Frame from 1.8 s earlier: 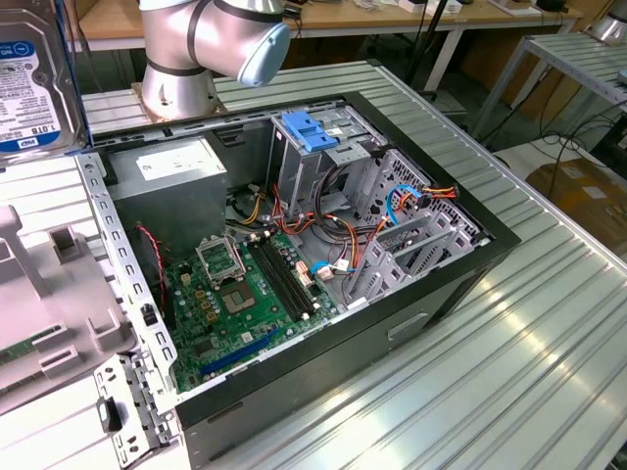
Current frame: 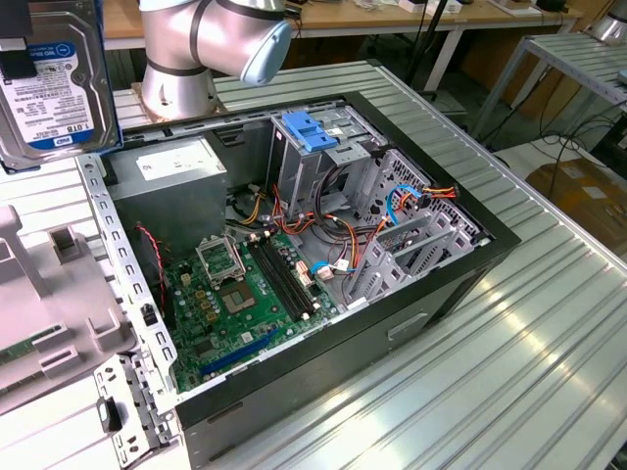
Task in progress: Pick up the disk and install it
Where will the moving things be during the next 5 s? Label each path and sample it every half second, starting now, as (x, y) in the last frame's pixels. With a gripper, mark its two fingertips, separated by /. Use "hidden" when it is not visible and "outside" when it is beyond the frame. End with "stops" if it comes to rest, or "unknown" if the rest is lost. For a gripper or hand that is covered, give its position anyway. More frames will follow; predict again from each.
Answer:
hard drive in blue caddy: (44, 83) (54, 83) (63, 82) (73, 82) (84, 81) (96, 81) (107, 80) (118, 80) (129, 80) (139, 79) (149, 79)
gripper: (11, 59)/(20, 77) (23, 59)/(33, 77) (36, 59)/(46, 76) (47, 59)/(58, 76) (64, 59)/(75, 76) (77, 59)/(88, 76) (90, 59)/(101, 76) (102, 59)/(113, 76) (114, 59)/(126, 76) (125, 59)/(137, 75) (135, 59)/(147, 75)

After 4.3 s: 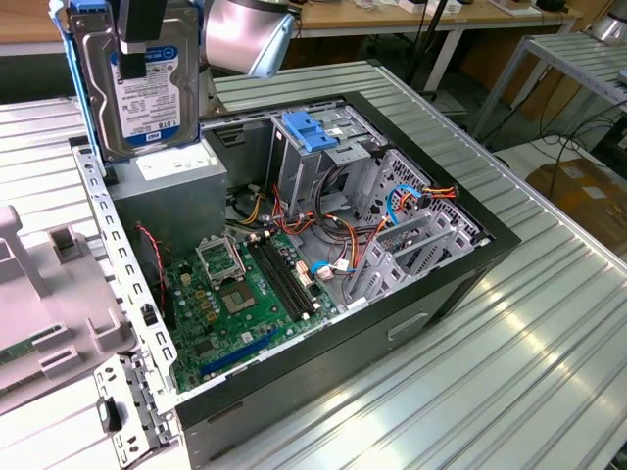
hard drive in blue caddy: (135, 79) (145, 79) (155, 79) (164, 79) (174, 79) (183, 79) (193, 78) (206, 78) (216, 78) (225, 78) (235, 78)
gripper: (120, 59)/(132, 76) (131, 59)/(143, 75) (142, 59)/(154, 75) (152, 59)/(165, 75) (163, 59)/(176, 75) (172, 59)/(185, 75) (182, 59)/(195, 74) (194, 59)/(207, 74) (203, 59)/(217, 74) (212, 59)/(226, 73) (222, 58)/(236, 73)

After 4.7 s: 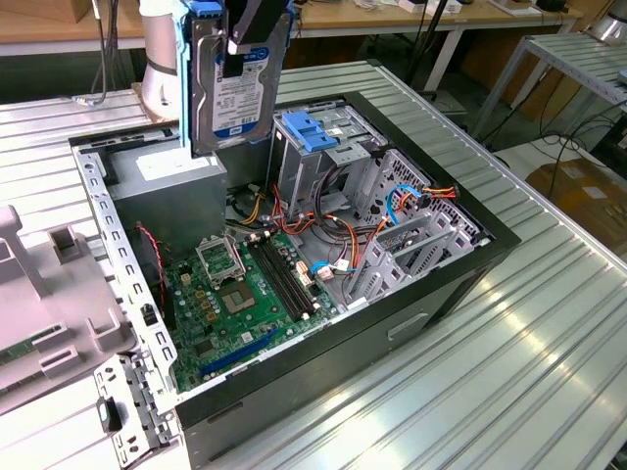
hard drive in blue caddy: (229, 78) (238, 78) (252, 80) (271, 86) (291, 91) (299, 96) (304, 102) (309, 107) (314, 113) (320, 119) (326, 125)
gripper: (216, 58)/(230, 73) (226, 58)/(239, 73) (234, 58)/(248, 73) (248, 58)/(262, 72) (282, 71)/(298, 85) (290, 78)/(306, 94) (295, 84)/(311, 99) (301, 89)/(317, 105) (305, 93)/(322, 110) (312, 99)/(329, 116) (316, 103)/(334, 120)

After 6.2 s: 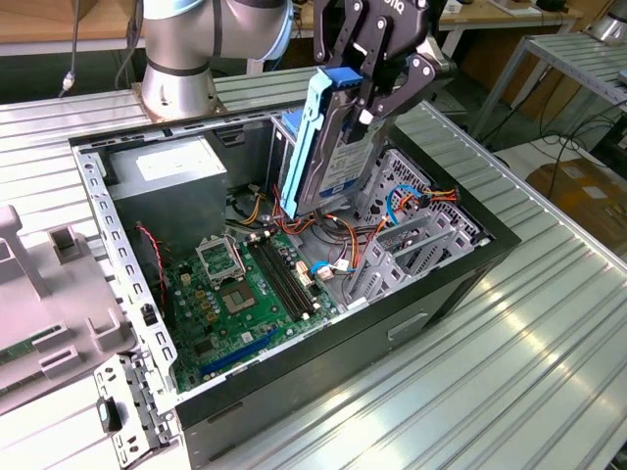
hard drive in blue caddy: (341, 140) (346, 145) (356, 154) (367, 165) (378, 174) (391, 187) (404, 197) (415, 195) (426, 194) (437, 192) (447, 191)
gripper: (333, 119)/(351, 137) (340, 125)/(359, 143) (347, 131)/(367, 150) (360, 141)/(380, 160) (371, 150)/(392, 170) (386, 163)/(408, 184) (397, 174)/(420, 195) (406, 176)/(428, 197) (422, 172)/(444, 193) (435, 169)/(457, 190) (447, 167)/(469, 187)

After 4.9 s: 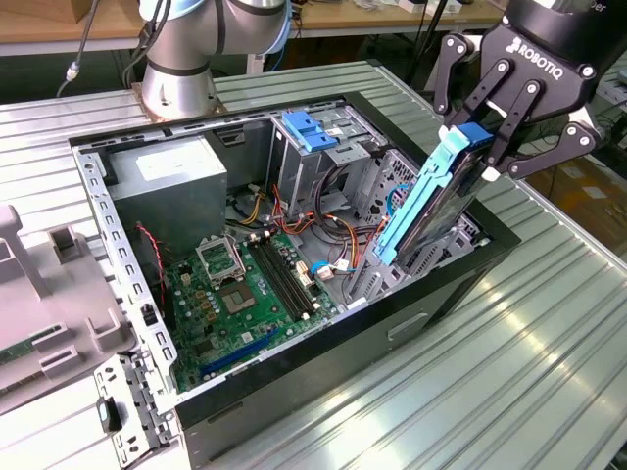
hard drive in blue caddy: (446, 191) (453, 191) (460, 190) (466, 190) (473, 190) (480, 190) (486, 191) (492, 190) (499, 188) (506, 187) (509, 185)
gripper: (444, 167)/(466, 187) (453, 165)/(475, 185) (461, 165)/(483, 184) (466, 166)/(488, 185) (471, 167)/(493, 186) (478, 167)/(500, 187) (484, 168)/(507, 188) (493, 168)/(515, 187) (499, 167)/(522, 186) (507, 164)/(528, 183) (510, 162)/(532, 180)

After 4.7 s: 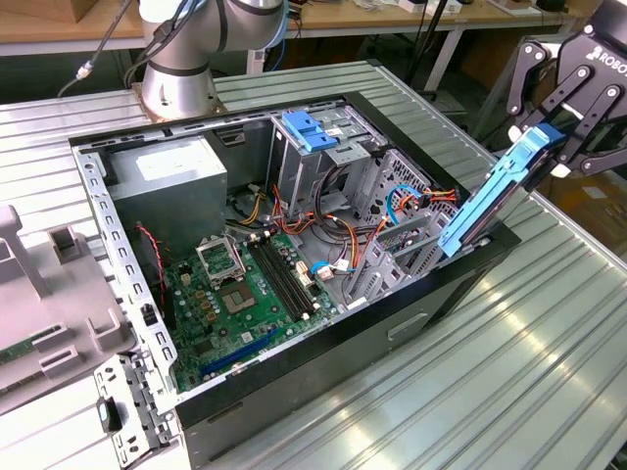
hard drive in blue caddy: (508, 186) (509, 184) (511, 183) (512, 181) (512, 180) (509, 179) (503, 179) (496, 179) (488, 179) (480, 180) (472, 180)
gripper: (508, 163)/(530, 182) (511, 160)/(533, 178) (514, 157)/(535, 175) (514, 157)/(536, 175) (512, 157)/(534, 175) (509, 156)/(531, 174) (504, 155)/(524, 173) (495, 157)/(516, 176) (485, 159)/(505, 177) (475, 158)/(494, 176) (469, 158)/(489, 177)

